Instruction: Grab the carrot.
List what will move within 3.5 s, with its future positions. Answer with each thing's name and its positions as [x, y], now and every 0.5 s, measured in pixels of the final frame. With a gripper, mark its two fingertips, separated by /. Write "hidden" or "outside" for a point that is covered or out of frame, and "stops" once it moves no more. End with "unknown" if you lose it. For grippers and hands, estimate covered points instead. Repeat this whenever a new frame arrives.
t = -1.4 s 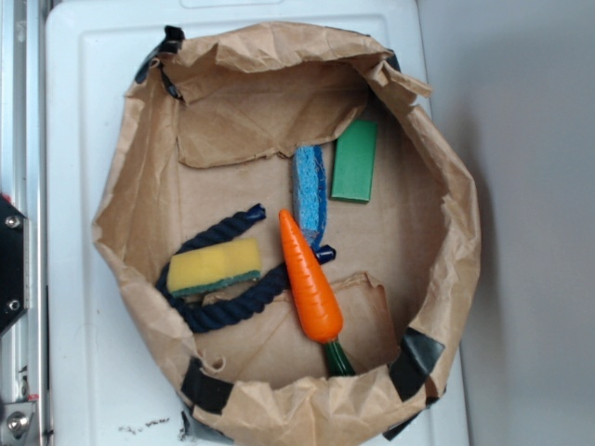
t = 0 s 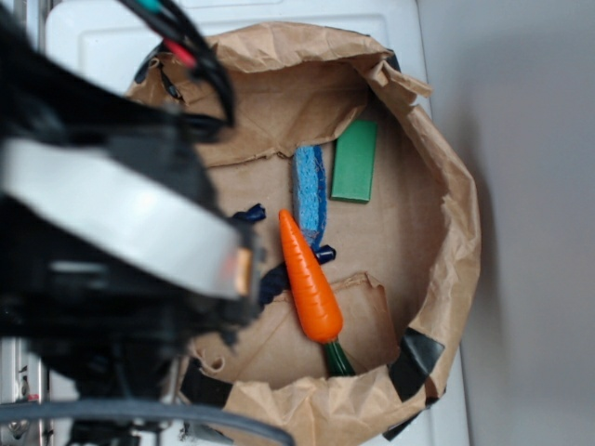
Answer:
orange toy carrot: [313, 292] [313, 292] [313, 292] [313, 292] [313, 292] hidden hidden [324, 262]
black robot gripper: [121, 344]/[209, 228] [214, 312]/[327, 214] [270, 293]/[398, 206] [270, 300]/[390, 215] [271, 313]/[377, 231] [279, 331]/[358, 275] [290, 329]/[344, 292] [298, 297]/[348, 256]

